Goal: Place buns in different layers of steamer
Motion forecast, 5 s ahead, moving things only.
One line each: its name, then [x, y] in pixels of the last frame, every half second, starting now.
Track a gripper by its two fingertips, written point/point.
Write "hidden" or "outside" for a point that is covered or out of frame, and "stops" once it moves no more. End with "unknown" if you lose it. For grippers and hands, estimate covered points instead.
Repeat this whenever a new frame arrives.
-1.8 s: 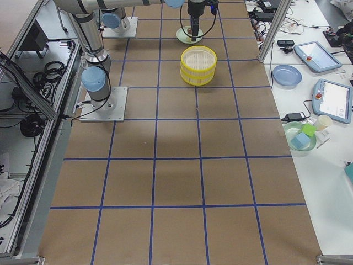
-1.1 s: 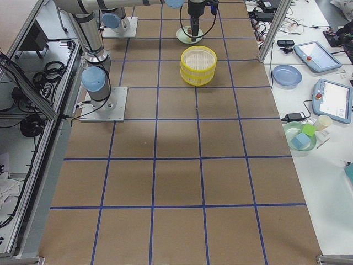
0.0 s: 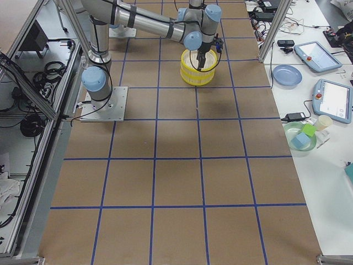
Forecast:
yellow steamer layer: [199, 61] [199, 61] [199, 61] [199, 60] [199, 59] [201, 64] [201, 70] [200, 77] [199, 82] [199, 80] [198, 75]
robot's left gripper: [190, 27]/[191, 33] [191, 33]/[191, 39] [190, 36]/[191, 41] [192, 37]/[192, 38] [198, 29]/[198, 30] [199, 26]/[199, 27] [198, 39]/[199, 40] [196, 58]/[197, 58] [194, 60]/[196, 63] [192, 57]/[196, 64] [194, 50]/[198, 58]
robot's right gripper: [198, 60]/[199, 70] [198, 67]/[198, 75] [198, 70]/[198, 73] [198, 70]/[198, 71] [200, 67]/[200, 68] [201, 70]/[201, 71] [201, 86]/[201, 87] [199, 91]/[199, 92] [199, 91]/[199, 92] [199, 89]/[199, 91] [199, 85]/[199, 87]

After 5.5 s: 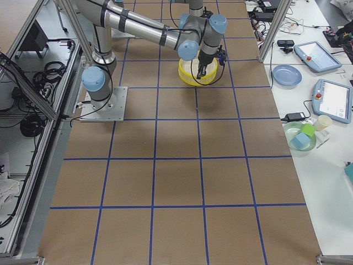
yellow steamer layer: [198, 68] [198, 61] stops
robot's left gripper: [198, 31]/[200, 39] [196, 18]/[196, 26] [193, 20]/[193, 26] [191, 24]/[191, 31] [191, 28]/[191, 34] [191, 32]/[191, 34] [195, 28]/[195, 29] [202, 24]/[202, 25] [200, 35]/[201, 36] [197, 50]/[198, 51] [194, 51]/[199, 56]
robot's right gripper: [198, 74]/[198, 75] [198, 69]/[198, 70] [200, 70]/[200, 71] [199, 71]/[199, 72] [198, 71]/[198, 72] [200, 60]/[200, 68] [197, 41]/[197, 51] [197, 35]/[197, 45] [193, 39]/[193, 49] stops

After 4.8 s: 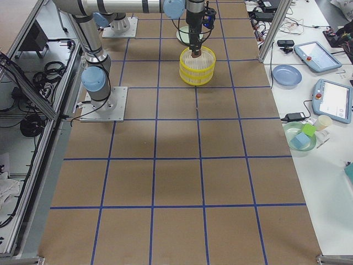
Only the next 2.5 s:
robot's left gripper: [194, 52]/[198, 55] [193, 49]/[199, 55] [200, 35]/[203, 42] [201, 12]/[202, 19] outside outside
robot's right gripper: [192, 39]/[192, 50] [192, 39]/[192, 50] [193, 40]/[193, 51] [195, 41]/[195, 51] [200, 38]/[200, 49] [200, 35]/[200, 45]

